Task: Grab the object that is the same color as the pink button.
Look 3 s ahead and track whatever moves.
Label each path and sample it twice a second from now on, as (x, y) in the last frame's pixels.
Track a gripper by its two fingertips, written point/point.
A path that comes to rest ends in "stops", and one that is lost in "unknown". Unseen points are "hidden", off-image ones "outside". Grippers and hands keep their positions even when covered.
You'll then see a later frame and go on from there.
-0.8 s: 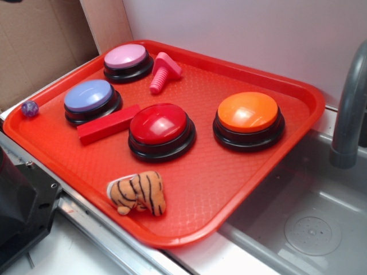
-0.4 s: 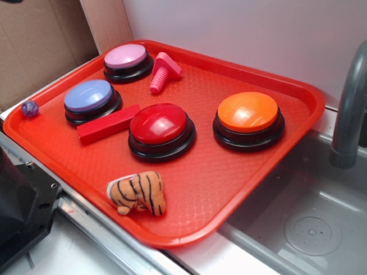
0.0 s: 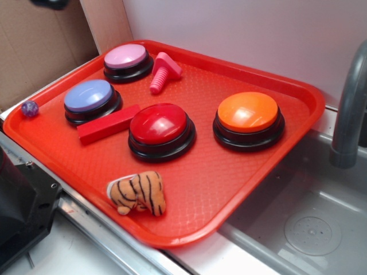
pink toy screw: (164, 71) (164, 71) (164, 71) (164, 71) (164, 71) (156, 62) (138, 25)
robot's right gripper: (24, 0)/(57, 8) outside/(109, 3) (107, 27)/(148, 26) (136, 66)/(174, 65) (145, 84)/(177, 85) (151, 81)/(170, 83) (137, 33)/(157, 35)

